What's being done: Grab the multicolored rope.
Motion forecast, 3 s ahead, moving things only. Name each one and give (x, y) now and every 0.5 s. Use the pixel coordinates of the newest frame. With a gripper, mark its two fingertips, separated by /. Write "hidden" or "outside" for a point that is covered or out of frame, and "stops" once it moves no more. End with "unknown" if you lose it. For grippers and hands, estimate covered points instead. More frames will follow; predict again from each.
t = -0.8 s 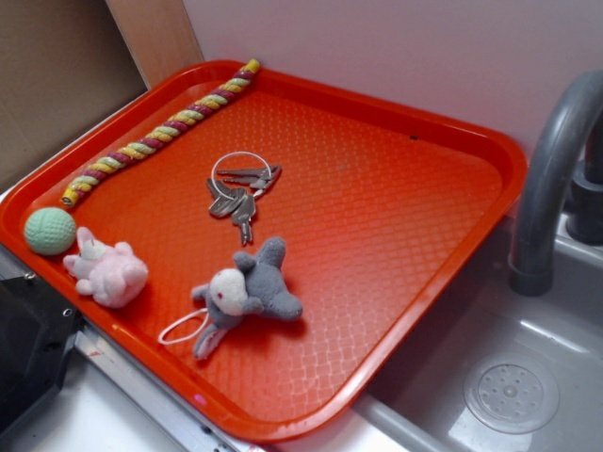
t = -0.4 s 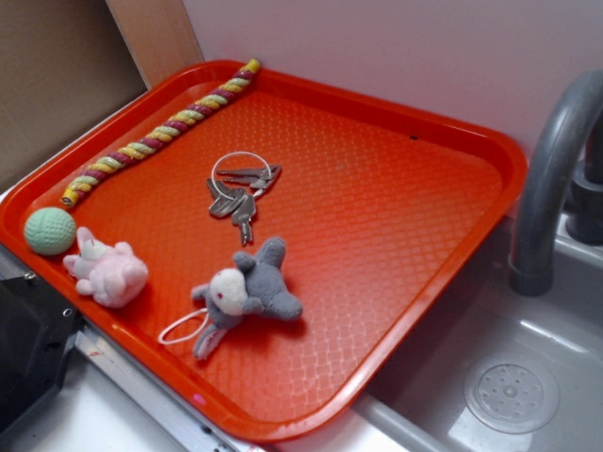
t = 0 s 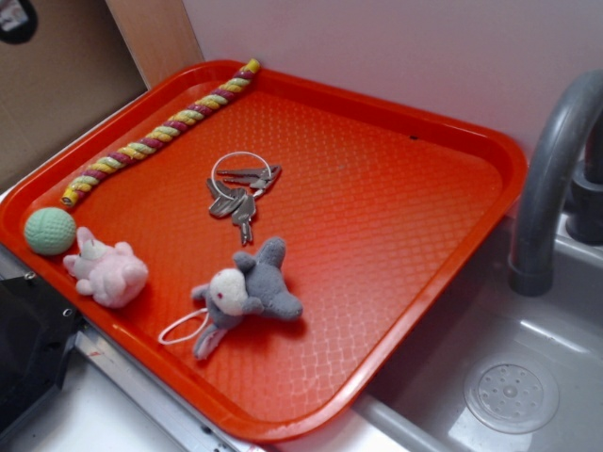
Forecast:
robot's right gripper: outside/(20, 14) (33, 33)/(80, 50) (72, 59)/(118, 76) (93, 91)/(135, 105) (119, 124)/(155, 139) (137, 133)/(170, 148) (145, 135)/(162, 143)

